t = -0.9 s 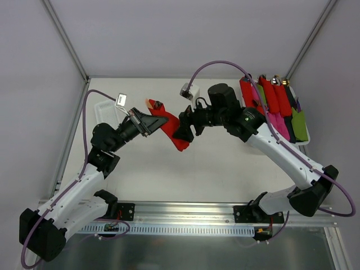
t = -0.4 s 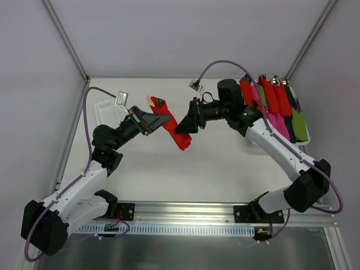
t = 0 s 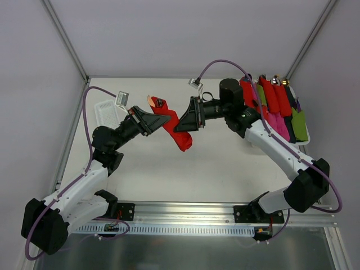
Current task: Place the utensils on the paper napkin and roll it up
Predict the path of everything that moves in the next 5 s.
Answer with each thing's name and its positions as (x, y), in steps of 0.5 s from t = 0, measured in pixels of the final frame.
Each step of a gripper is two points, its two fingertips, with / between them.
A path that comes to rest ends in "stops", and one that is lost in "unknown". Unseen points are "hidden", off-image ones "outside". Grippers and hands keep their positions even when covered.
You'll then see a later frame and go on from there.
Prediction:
red napkin roll with utensils: (172, 123) (172, 124) (172, 126) (185, 120) (224, 116) (262, 111) (281, 111) (278, 116) (276, 120) stops
robot's left gripper: (170, 116)/(170, 116) (171, 116)/(171, 116) (172, 117)/(172, 118) (165, 118)/(169, 121) (167, 125)/(175, 127) (169, 127)/(178, 129) (169, 127)/(178, 130) (169, 129)/(178, 131) (169, 129)/(178, 131) (169, 128)/(178, 130) (162, 132)/(173, 131)
robot's right gripper: (173, 130)/(174, 127) (172, 136)/(172, 134) (172, 137)/(172, 137) (179, 127)/(179, 127) (237, 109)/(237, 109) (278, 115)/(278, 115) (276, 122)/(276, 122) (272, 127)/(272, 127) (271, 128)/(272, 129) (273, 128)/(277, 130) (282, 124)/(294, 128)

